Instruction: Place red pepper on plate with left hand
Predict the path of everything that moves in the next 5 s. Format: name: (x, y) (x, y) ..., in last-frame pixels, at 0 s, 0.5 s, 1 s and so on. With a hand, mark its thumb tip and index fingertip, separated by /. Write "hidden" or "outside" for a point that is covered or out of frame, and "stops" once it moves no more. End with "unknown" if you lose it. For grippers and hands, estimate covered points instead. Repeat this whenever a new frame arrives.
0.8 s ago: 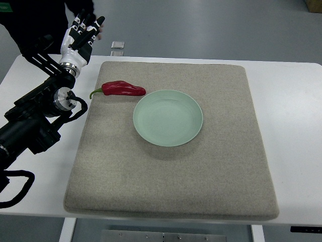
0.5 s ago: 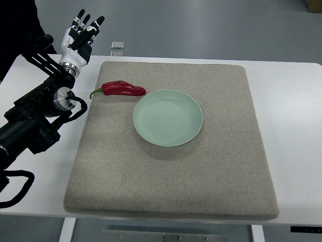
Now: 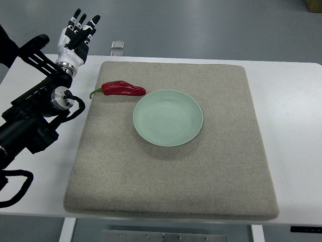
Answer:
left robot hand: (99, 16)/(80, 9) (107, 23)/(88, 8) (115, 29)/(96, 8) (122, 40)/(107, 10) (122, 69)/(123, 29) (117, 89)/(129, 56) (117, 94)/(130, 70) (116, 95)/(128, 76) (116, 95)/(126, 81) (116, 96)/(125, 82) (120, 93)/(129, 80)

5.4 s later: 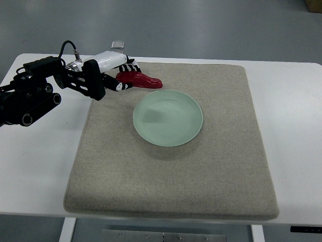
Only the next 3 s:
red pepper: (136, 80) (167, 102) (172, 111) stops
left robot hand: (131, 86)/(140, 72) (160, 106)/(174, 94) (165, 115)/(179, 104) (167, 119)/(185, 100) (167, 119)/(191, 86) (146, 83)/(153, 55) (120, 39)/(103, 21)

